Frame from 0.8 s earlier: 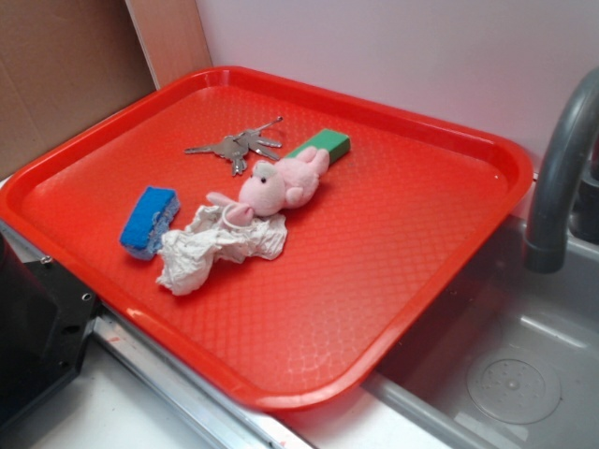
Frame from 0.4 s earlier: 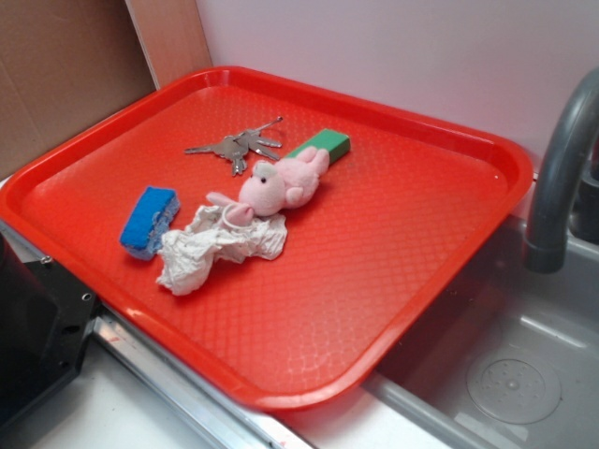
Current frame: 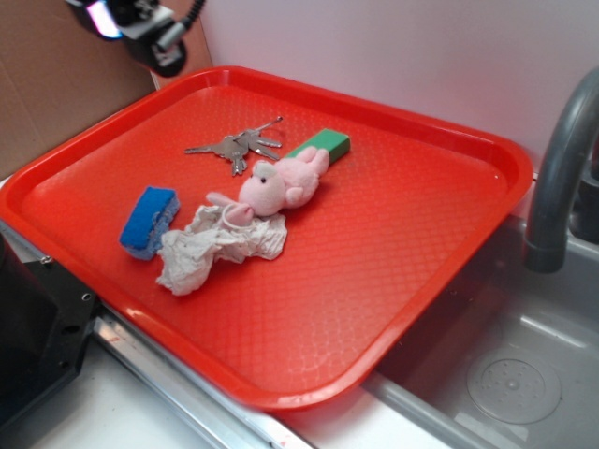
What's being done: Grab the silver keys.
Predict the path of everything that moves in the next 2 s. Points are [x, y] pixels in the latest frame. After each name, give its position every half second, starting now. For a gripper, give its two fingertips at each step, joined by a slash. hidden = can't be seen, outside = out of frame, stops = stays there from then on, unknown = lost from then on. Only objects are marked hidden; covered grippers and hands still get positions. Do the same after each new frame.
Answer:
silver keys: [239, 146] [239, 146] [239, 147] [235, 145] [217, 139]
black robot gripper: [168, 73]/[105, 37] [250, 142]/[198, 97] [278, 162]/[233, 120] [272, 159]/[246, 133] [230, 126]/[219, 118]

